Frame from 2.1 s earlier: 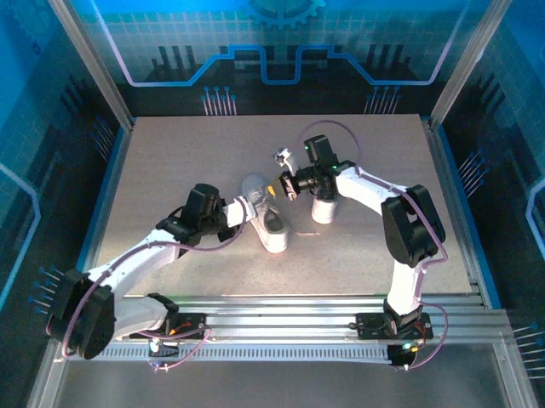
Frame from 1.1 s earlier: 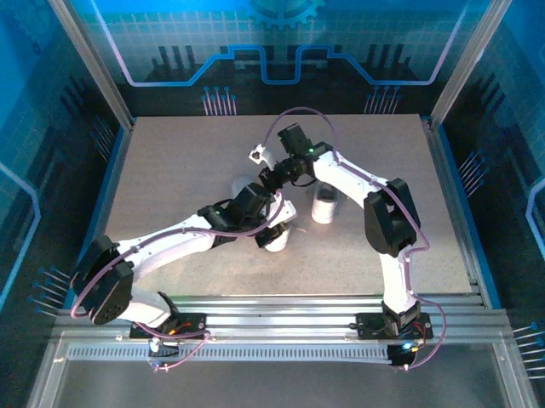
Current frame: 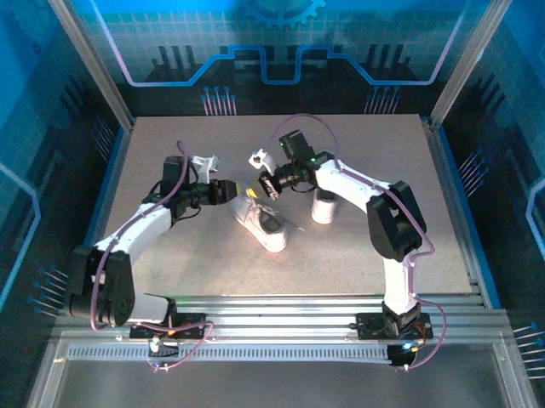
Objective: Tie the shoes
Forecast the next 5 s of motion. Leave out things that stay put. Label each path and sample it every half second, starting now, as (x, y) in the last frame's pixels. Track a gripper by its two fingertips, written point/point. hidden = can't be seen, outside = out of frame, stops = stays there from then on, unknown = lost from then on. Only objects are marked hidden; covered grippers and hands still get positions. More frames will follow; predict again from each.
robot's left gripper: (232, 189)/(239, 188) (245, 188)/(249, 187) (250, 191)/(251, 191) (247, 191)/(247, 191) (242, 193)/(242, 193) (241, 194)/(242, 194) (240, 194)/(241, 194) (241, 196)/(241, 196) (238, 193)/(238, 193) (229, 198)/(229, 198) (217, 204)/(217, 204)
robot's right gripper: (249, 192)/(250, 191) (249, 193)/(249, 193) (252, 197)/(253, 196) (268, 195)/(272, 187) (281, 223)/(284, 218) (262, 231)/(266, 226) (278, 216)/(284, 207) (274, 221)/(280, 214) (276, 221)/(277, 221) (280, 208)/(281, 207) (286, 210)/(287, 209)

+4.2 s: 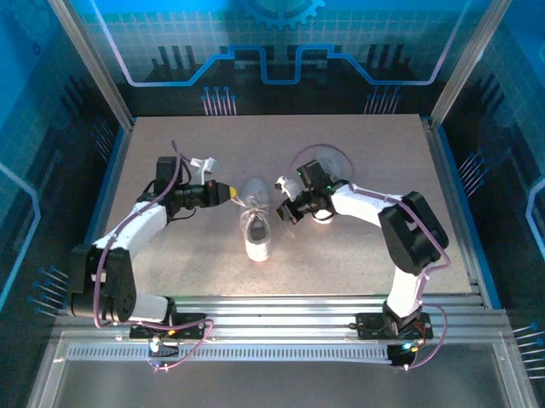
robot's left gripper: (235, 192)/(235, 192) (225, 201)/(225, 201) (214, 207)/(214, 207) (213, 210)/(213, 210) (205, 216)/(205, 216) (206, 215)/(206, 215) (203, 215)/(203, 215) (197, 210)/(203, 205) (229, 208)/(236, 208) (238, 213)/(241, 213) (235, 227)/(240, 224)
robot's right gripper: (278, 214)/(278, 214) (282, 207)/(282, 206) (288, 211)/(289, 210) (294, 211)/(294, 211) (299, 211)/(299, 211) (307, 205)/(307, 205) (312, 212)/(312, 212) (299, 203)/(311, 195) (276, 208)/(285, 202) (266, 214)/(273, 208) (246, 205)/(254, 197)

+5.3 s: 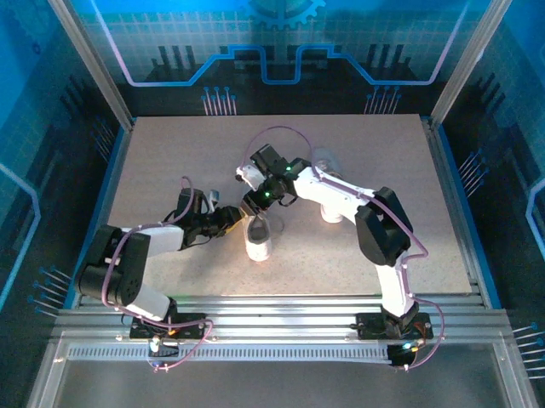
robot's left gripper: (237, 222)/(243, 217) (242, 217)/(246, 211) (241, 217)/(245, 211) (235, 206)/(238, 203) (229, 197)/(234, 200) (238, 205)/(240, 211) (245, 207)/(247, 212) (250, 210)/(251, 215) (252, 214)/(252, 214) (249, 214)/(249, 214) (242, 223)/(242, 223)
robot's right gripper: (246, 209)/(253, 202) (249, 206)/(253, 203) (248, 209)/(254, 202) (249, 209)/(249, 209) (249, 206)/(250, 206) (255, 198)/(263, 192) (269, 210)/(278, 207) (268, 213)/(276, 209) (267, 215)/(275, 211) stops

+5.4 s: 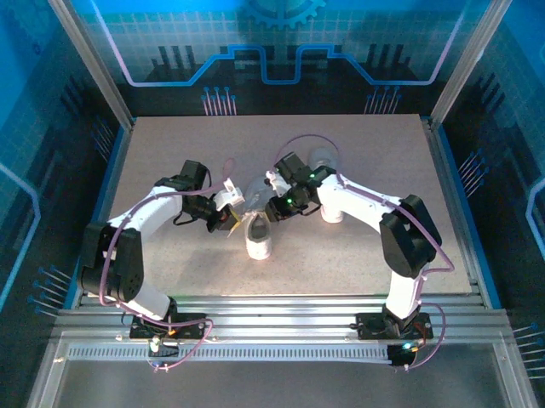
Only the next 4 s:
robot's left gripper: (239, 223)/(239, 224) (238, 224)/(238, 224) (237, 223)/(237, 224) (235, 225)/(235, 225) (228, 211)/(233, 218) (214, 188)/(225, 199) (178, 190)/(206, 197) (176, 200)/(203, 202) (186, 192)/(213, 195)
robot's right gripper: (271, 216)/(278, 213) (265, 200)/(274, 196) (248, 209)/(256, 204) (255, 207)/(262, 202) (272, 202)/(280, 196) (302, 204)/(314, 198) (360, 197)/(392, 193) (362, 206)/(391, 204) (354, 193)/(381, 190)

